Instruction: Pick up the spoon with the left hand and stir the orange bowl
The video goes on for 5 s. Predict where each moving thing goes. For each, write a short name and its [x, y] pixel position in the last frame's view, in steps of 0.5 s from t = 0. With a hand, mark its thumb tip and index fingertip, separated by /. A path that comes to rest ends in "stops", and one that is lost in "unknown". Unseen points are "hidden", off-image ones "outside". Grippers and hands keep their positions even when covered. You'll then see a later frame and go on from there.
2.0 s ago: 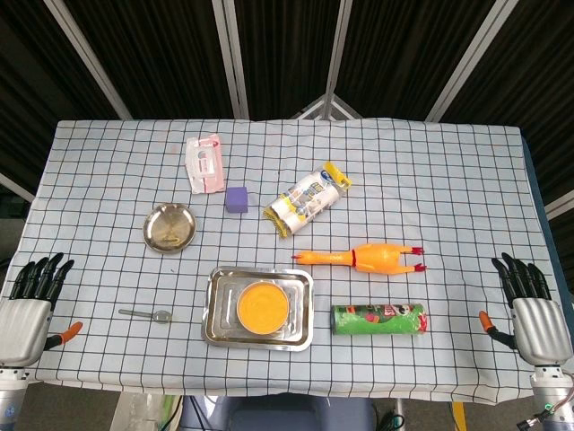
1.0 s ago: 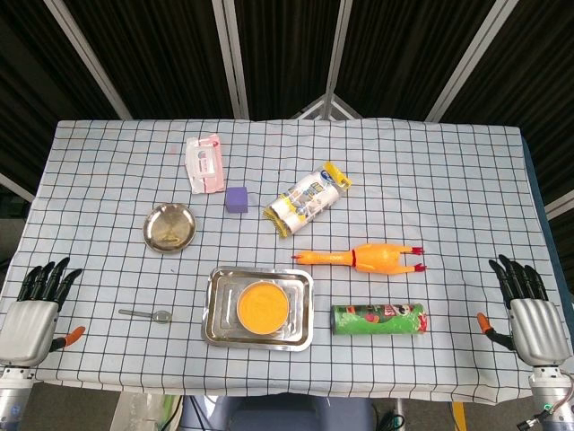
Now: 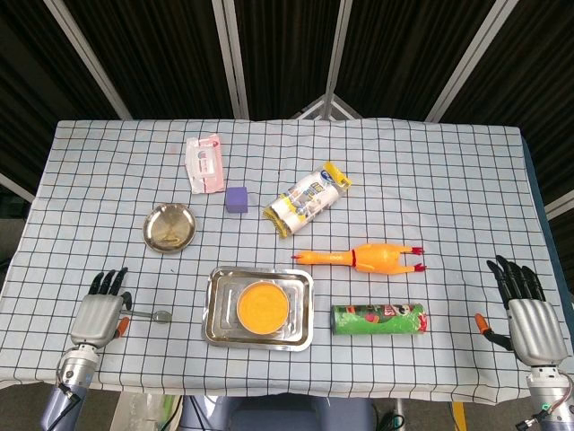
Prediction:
metal spoon: [146, 315] [146, 315] [147, 316] [150, 313] [161, 305] [189, 298] [211, 295] [229, 293] [251, 298] [256, 299] [256, 299]
left robot hand: [126, 319]/[128, 308] [137, 318]/[139, 309] [140, 317]/[141, 311] [143, 315]/[144, 308] [155, 306]/[156, 299] [182, 298]/[184, 292] [204, 296]/[206, 290] [220, 295]/[222, 286] [239, 304]/[243, 284] [235, 303]/[246, 264] [228, 292]/[240, 265]

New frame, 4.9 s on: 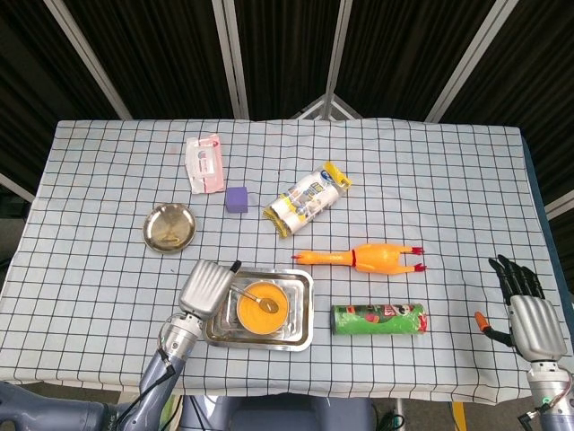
left robot hand: [225, 291]/[239, 263] [239, 294]/[248, 274] [244, 294]/[252, 275] [244, 292]/[251, 273] [244, 291]/[250, 273] [245, 291]/[251, 274] [245, 291]/[251, 273] [244, 290]/[249, 273] [241, 287]/[249, 269] [239, 285]/[247, 269] [244, 292]/[253, 278]

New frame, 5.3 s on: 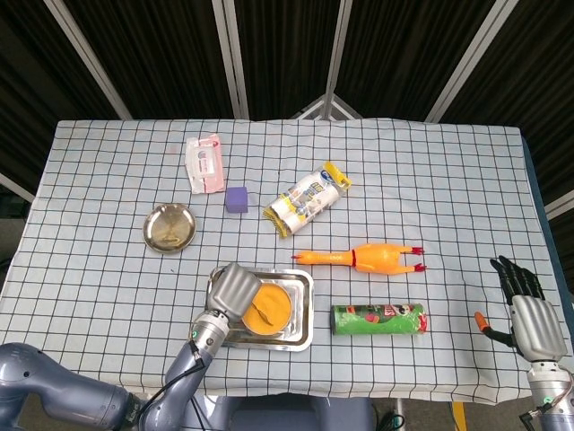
metal spoon: [257, 308] [259, 300] [264, 301] [254, 312] [257, 307] [258, 298] [258, 292] [262, 291] [268, 291] [268, 297] [255, 300]
left robot hand: [247, 295]/[257, 283] [251, 289]/[261, 275] [251, 291]/[260, 276] [240, 301]/[250, 287] [243, 298]/[253, 284] [244, 290]/[254, 275] [246, 284]/[256, 269] [256, 280]/[265, 265] [262, 281]/[272, 264] [261, 287]/[271, 271] [250, 289]/[261, 273]

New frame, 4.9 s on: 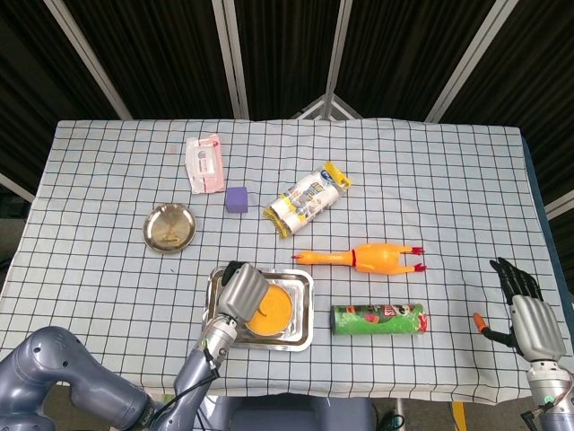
metal spoon: [254, 303] [261, 292] [266, 297] [261, 303] [255, 304] [254, 309] [257, 310] [258, 303] [259, 298] [259, 296] [251, 293]
left robot hand: [248, 291]/[259, 275] [256, 282]/[266, 265] [261, 286]/[271, 270] [255, 292]/[265, 277] [249, 292]/[261, 276] [248, 296]/[259, 282] [251, 296]/[262, 283] [252, 291]/[264, 277] [252, 287]/[264, 272] [251, 286]/[262, 270] [241, 282]/[252, 267]

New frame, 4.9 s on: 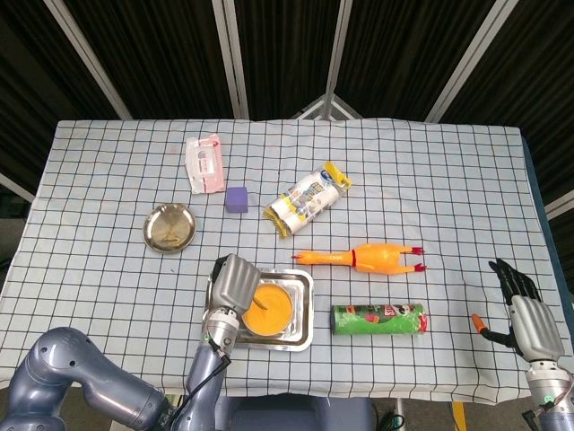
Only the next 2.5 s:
metal spoon: [253, 297] [241, 277] [208, 239] [169, 224] [158, 227] [157, 230]
left robot hand: [243, 286]/[255, 271] [231, 268]/[239, 251] [196, 235]/[201, 216] [155, 222]/[159, 203] [143, 225]/[147, 206] [140, 226]/[144, 203]

